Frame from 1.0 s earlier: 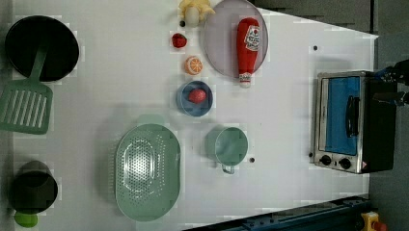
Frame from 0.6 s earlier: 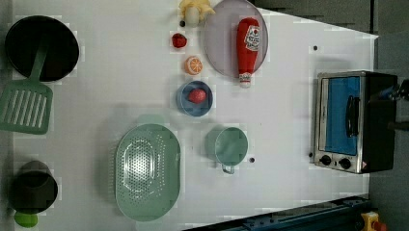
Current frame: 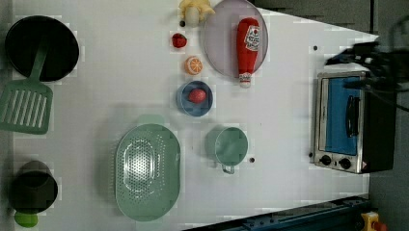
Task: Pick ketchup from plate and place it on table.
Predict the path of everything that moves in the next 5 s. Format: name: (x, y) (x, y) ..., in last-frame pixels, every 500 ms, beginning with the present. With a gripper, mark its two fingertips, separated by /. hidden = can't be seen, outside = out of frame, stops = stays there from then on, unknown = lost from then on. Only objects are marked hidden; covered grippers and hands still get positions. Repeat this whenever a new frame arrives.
red ketchup bottle: (247, 50) (247, 50) (247, 50) (247, 50) (247, 50) (249, 45) (281, 40) (314, 36) (337, 37) (310, 71) (283, 106)
black robot gripper: (325, 63)/(343, 85) (276, 72)/(298, 84) (261, 60)/(284, 66) (247, 46)/(270, 52) (235, 49)/(256, 55) (236, 48)/(256, 53) (267, 43)/(289, 50) (297, 37)/(321, 46) (319, 38)/(345, 49) (299, 71)/(321, 81) (278, 103)/(297, 113)

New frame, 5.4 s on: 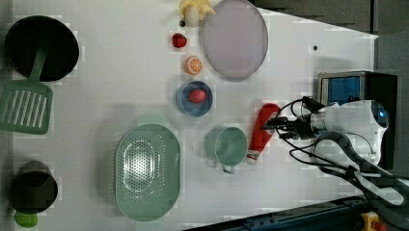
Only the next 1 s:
black robot gripper: (263, 127)/(279, 136) (309, 104)/(324, 120) (337, 90)/(350, 110)

